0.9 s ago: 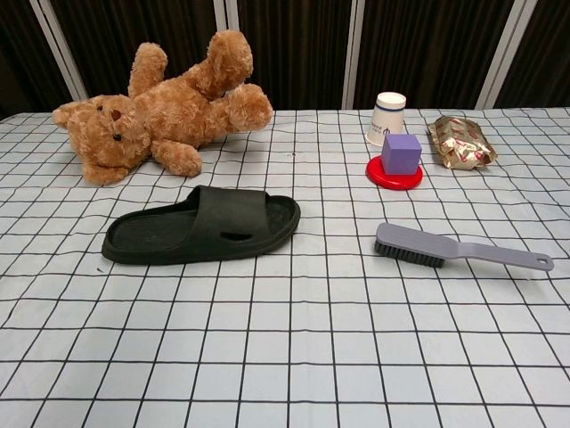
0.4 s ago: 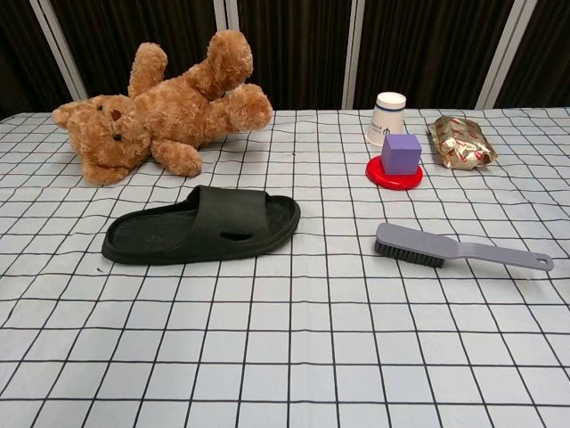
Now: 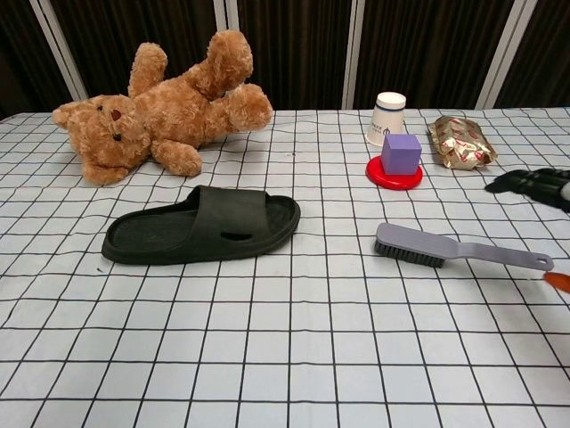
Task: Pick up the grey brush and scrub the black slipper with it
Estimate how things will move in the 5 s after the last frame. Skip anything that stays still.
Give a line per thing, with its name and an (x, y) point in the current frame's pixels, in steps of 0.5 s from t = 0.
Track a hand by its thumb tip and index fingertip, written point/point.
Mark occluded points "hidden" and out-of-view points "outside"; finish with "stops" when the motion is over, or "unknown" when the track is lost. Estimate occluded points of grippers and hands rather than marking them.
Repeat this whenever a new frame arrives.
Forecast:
grey brush: (456, 248) (456, 248) (456, 248) (456, 248) (455, 249) (453, 247) (422, 219) (297, 202) (226, 206) (235, 199) (287, 199)
left robot hand: outside outside outside outside outside outside (38, 304)/(110, 212) (89, 292)/(150, 220) (83, 300)/(142, 231) (83, 305)/(142, 237) (83, 306)/(142, 238)
right robot hand: (546, 276)/(487, 188) (428, 268)/(384, 207) (417, 259)/(387, 219) (425, 260)/(395, 223) (429, 260)/(406, 232) (425, 259)/(407, 231) (392, 235)/(371, 204) (272, 216)/(254, 182) (198, 216)/(187, 184) (208, 204)/(201, 177) (260, 205)/(252, 177)

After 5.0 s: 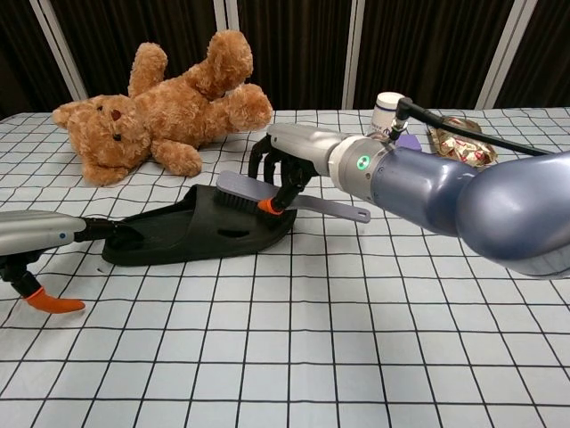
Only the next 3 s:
grey brush: (287, 199) (269, 207) (258, 214) (289, 208) (321, 190) (393, 210) (444, 252)
left robot hand: (83, 306)/(142, 238) (84, 309)/(143, 240) (85, 312)/(145, 242) (82, 313)/(143, 243) (81, 321)/(146, 237) (27, 280)/(82, 188) (0, 269)/(48, 176)
right robot hand: (260, 205)/(252, 177) (242, 214)/(233, 185) (229, 222)/(221, 193) (263, 215)/(256, 187) (295, 195)/(288, 167) (365, 219)/(352, 187) (421, 263)/(400, 230)

